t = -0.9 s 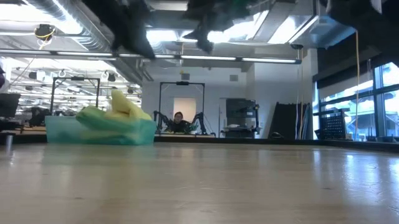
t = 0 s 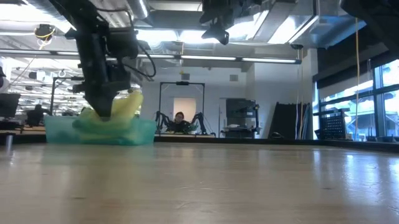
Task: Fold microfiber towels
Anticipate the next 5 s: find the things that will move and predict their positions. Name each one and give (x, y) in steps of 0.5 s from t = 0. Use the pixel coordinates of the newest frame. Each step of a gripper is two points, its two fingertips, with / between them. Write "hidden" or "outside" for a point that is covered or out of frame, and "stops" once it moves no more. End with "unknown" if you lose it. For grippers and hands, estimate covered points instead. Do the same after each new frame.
robot's left gripper: (107, 121)/(108, 121) (124, 80)/(125, 80) (122, 115)/(123, 115) (142, 72)/(143, 72) outside outside (94, 25)/(94, 25) (105, 50)/(105, 50) (108, 58)/(108, 58) (108, 53)/(108, 53) (108, 57)/(108, 57)
robot's right gripper: (200, 21)/(200, 38) (199, 21)/(200, 38) (213, 27)/(216, 42) (225, 13)/(227, 28) (237, 18)/(238, 27) (268, 42)/(268, 44) (298, 69)/(298, 70) (317, 78)/(317, 79) (317, 74)/(317, 75) (306, 62)/(306, 62) (315, 76)/(314, 77)

